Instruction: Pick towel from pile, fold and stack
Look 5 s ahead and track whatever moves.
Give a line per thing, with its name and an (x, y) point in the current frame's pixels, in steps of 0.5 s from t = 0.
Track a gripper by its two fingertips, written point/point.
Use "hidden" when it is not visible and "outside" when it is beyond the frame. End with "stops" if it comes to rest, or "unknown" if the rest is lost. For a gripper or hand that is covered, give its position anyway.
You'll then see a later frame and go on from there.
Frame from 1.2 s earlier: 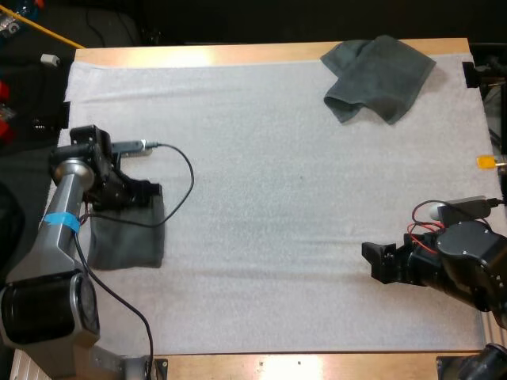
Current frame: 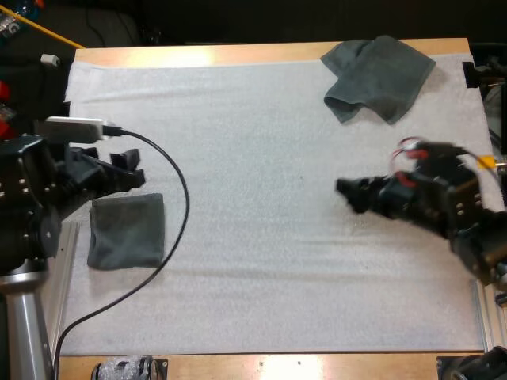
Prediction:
robot's left gripper: (104, 147)/(140, 143) (132, 149)/(168, 150) (120, 154)/(159, 157) (99, 215)/(142, 220) (90, 295)/(135, 304) (103, 333)/(145, 341) (97, 315)/(141, 325) (102, 280)/(145, 289) (120, 277)/(158, 284) stops
robot's right gripper: (345, 181)/(380, 168) (451, 150)/(492, 150) (486, 172)/outside (500, 220)/outside (502, 272)/outside (497, 309)/outside (505, 296)/outside (495, 264)/outside (476, 263)/outside (471, 268)/outside (461, 270)/(505, 262)

